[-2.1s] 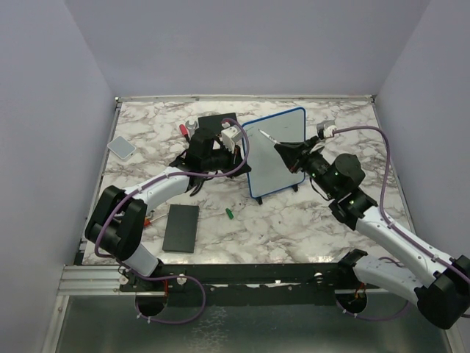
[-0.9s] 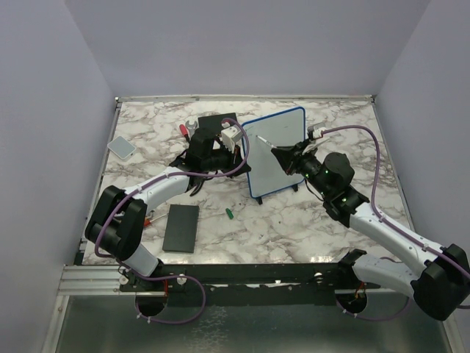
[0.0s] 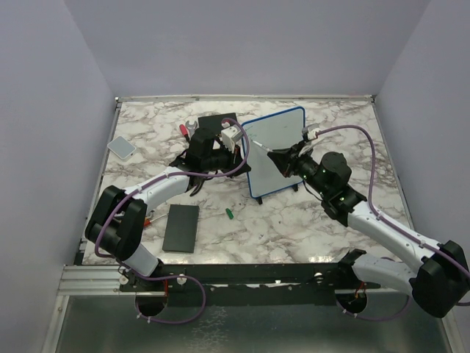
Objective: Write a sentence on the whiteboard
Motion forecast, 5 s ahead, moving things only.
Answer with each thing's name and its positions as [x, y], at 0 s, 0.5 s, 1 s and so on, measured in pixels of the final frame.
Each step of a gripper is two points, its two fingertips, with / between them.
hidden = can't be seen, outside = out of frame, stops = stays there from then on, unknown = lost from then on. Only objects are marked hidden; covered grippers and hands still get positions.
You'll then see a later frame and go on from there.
white marker pen: [266, 149] [269, 147] [269, 143] [269, 144] [269, 146] [274, 144] [272, 144] [273, 142] [274, 139] [275, 137] [275, 134]
robot's right gripper: [271, 151]/[272, 150] [274, 150]/[275, 149] [275, 146]/[276, 146] [274, 148]/[276, 147] [275, 149]/[276, 149] [279, 148]/[280, 148] [278, 148]/[279, 148] [278, 145]/[279, 144] [279, 143]/[281, 142] [278, 142]/[279, 141] [278, 139]/[280, 139]

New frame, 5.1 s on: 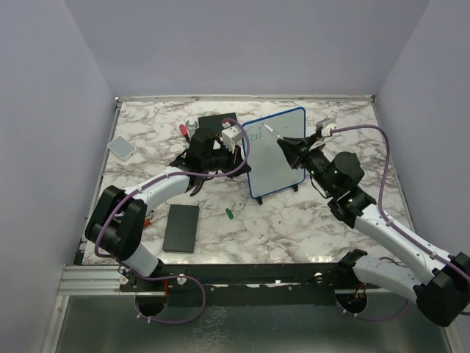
white marker pen: [275, 134] [276, 138] [274, 142] [278, 139] [278, 139] [277, 140] [277, 142] [278, 143] [280, 139] stops
robot's right gripper: [280, 138]/[282, 137] [281, 144]/[282, 143] [279, 145]/[280, 144] [285, 142]/[286, 142] [283, 143]/[284, 142] [281, 142]/[282, 141] [281, 147]/[282, 147] [284, 148]/[285, 147] [288, 144]/[289, 143] [284, 136]/[286, 135] [285, 137]/[286, 136]

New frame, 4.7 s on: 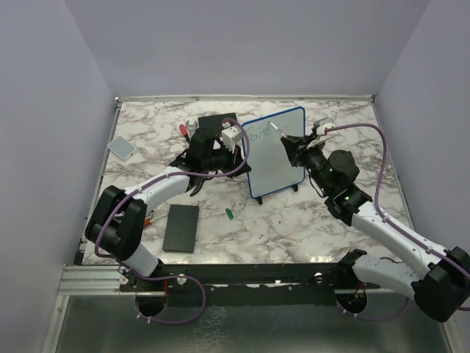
white marker pen: [280, 132] [280, 138] [280, 143] [280, 149] [281, 145] [283, 141] [284, 138] [285, 142] [285, 145] [288, 144] [293, 142]
robot's right gripper: [284, 136]/[286, 135] [285, 142]/[286, 141] [285, 148]/[286, 148] [285, 152]/[287, 152] [285, 145]/[287, 145] [289, 143]/[290, 142] [289, 143]/[291, 142] [290, 145]/[291, 144] [290, 150]/[292, 150] [292, 150]/[294, 150] [299, 146]/[300, 145]

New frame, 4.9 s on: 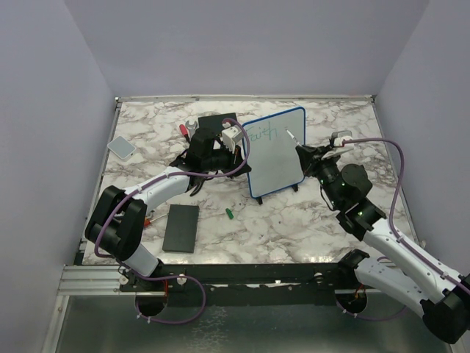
white marker pen: [295, 140] [282, 150] [269, 160] [264, 161] [263, 161] [262, 166] [263, 168] [265, 168] [266, 168] [269, 165] [268, 164]
robot's right gripper: [299, 145]/[301, 145] [284, 158]/[285, 157] [272, 166]/[273, 165] [269, 164]/[270, 163] [268, 163]/[269, 162] [267, 170]/[268, 169] [269, 165]/[270, 164] [271, 161]/[272, 160] [272, 169]/[273, 169] stops

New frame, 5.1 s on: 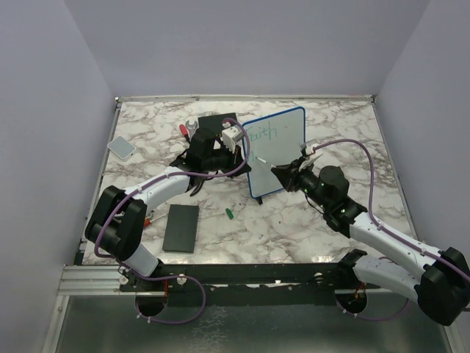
white marker pen: [268, 164] [268, 164] [267, 164] [269, 163] [274, 162] [275, 157] [275, 156] [276, 168] [278, 161] [278, 152] [278, 157]
robot's right gripper: [274, 167]/[275, 166] [278, 161]/[279, 160] [272, 161]/[273, 160] [275, 170]/[276, 169] [281, 166]/[282, 165] [280, 161]/[281, 161] [280, 158]/[281, 158] [282, 171]/[283, 171] [282, 164]/[284, 163] [283, 156]/[285, 155] [285, 162]/[287, 161]

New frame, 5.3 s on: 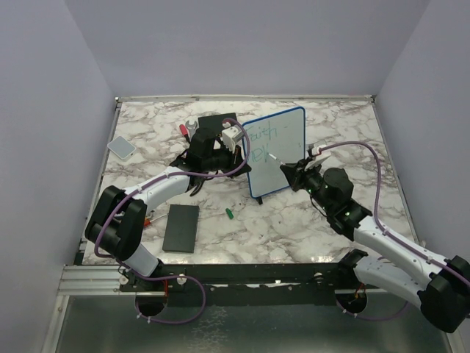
white marker pen: [278, 160] [281, 160] [281, 160] [280, 162] [280, 163] [283, 160] [283, 155] [282, 152] [285, 153] [284, 160] [283, 165]
robot's right gripper: [283, 164]/[284, 164] [286, 163]/[287, 163] [287, 160]/[288, 160] [283, 162]/[284, 161] [285, 166]/[286, 166] [288, 164]/[290, 164] [286, 158]/[288, 158] [286, 156]/[287, 156] [290, 157]/[291, 157] [288, 167]/[289, 167] [287, 166]/[289, 166]

